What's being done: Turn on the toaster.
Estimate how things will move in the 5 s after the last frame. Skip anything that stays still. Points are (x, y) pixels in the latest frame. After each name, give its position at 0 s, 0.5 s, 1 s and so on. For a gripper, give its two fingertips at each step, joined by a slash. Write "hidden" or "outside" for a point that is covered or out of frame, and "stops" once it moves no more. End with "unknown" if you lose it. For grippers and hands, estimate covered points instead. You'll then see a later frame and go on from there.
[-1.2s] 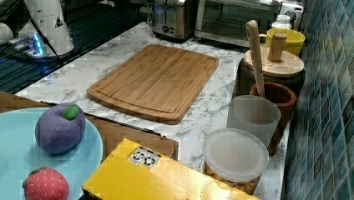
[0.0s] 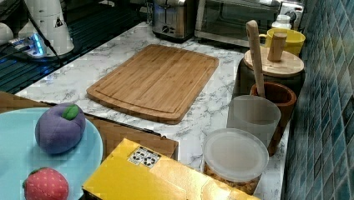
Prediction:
toaster lever: (165, 7) (165, 7) (165, 7) (165, 7) (165, 7) (165, 7) (165, 8) (165, 9) (165, 12) (165, 17) (164, 22)
black robot gripper: outside outside outside outside outside outside outside outside (163, 10)/(166, 11) (163, 15)/(166, 16) (163, 20)/(166, 20)

